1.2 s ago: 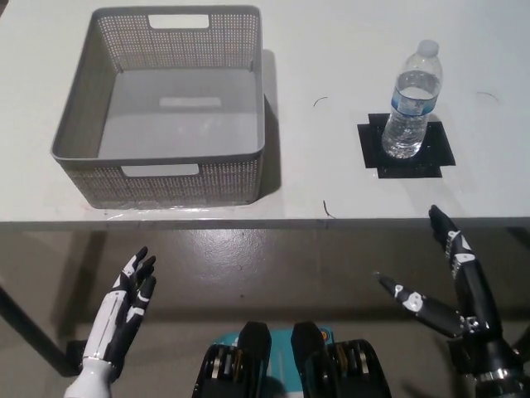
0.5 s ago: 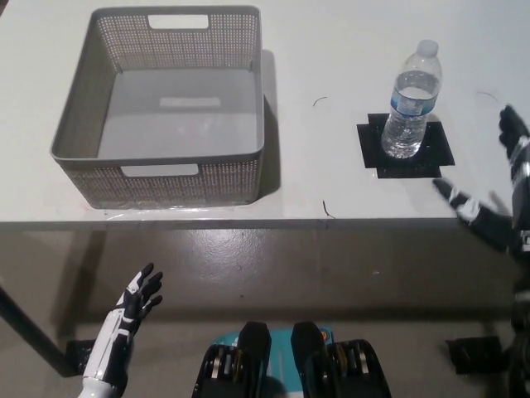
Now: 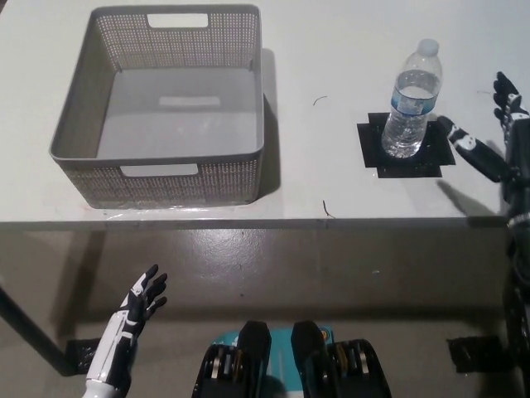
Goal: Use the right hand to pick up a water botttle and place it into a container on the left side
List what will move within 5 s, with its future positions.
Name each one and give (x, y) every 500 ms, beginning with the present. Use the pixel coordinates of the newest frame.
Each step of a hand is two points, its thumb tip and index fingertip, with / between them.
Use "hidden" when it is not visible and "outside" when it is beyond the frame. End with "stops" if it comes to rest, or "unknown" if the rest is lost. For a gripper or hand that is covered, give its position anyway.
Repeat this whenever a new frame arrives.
clear plastic water bottle: (413, 102) (413, 102) (409, 99) (401, 88) (361, 47) (314, 0) (184, 21) (201, 66) (227, 92) (232, 99) (232, 99)
left robot hand: (142, 294)/(157, 265) (144, 297)/(160, 268) (147, 298)/(162, 269) (153, 304)/(170, 275) (156, 311)/(173, 282) (158, 318)/(174, 289) (170, 320)/(185, 291) (175, 315)/(191, 287) (180, 311)/(196, 283) stops
right robot hand: (439, 118)/(499, 72) (410, 124)/(460, 90) (388, 125)/(432, 94) (384, 67)/(425, 55) outside outside outside (169, 8)/(211, 0) (183, 16)/(230, 0) (204, 28)/(261, 0) (294, 129)/(350, 74)

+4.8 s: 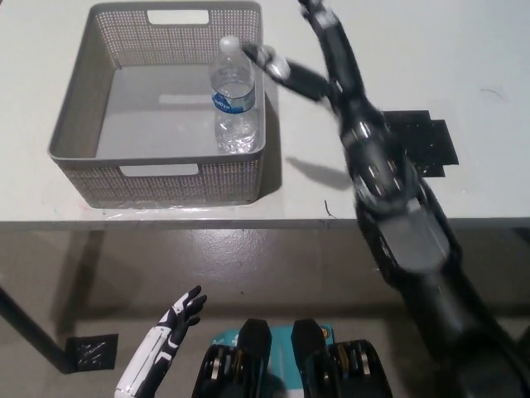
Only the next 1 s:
left robot hand: (183, 313)/(200, 286) (176, 314)/(191, 287) (156, 304)/(171, 277)
right robot hand: (243, 46)/(298, 0) (371, 252)/(429, 184) (384, 300)/(434, 232)

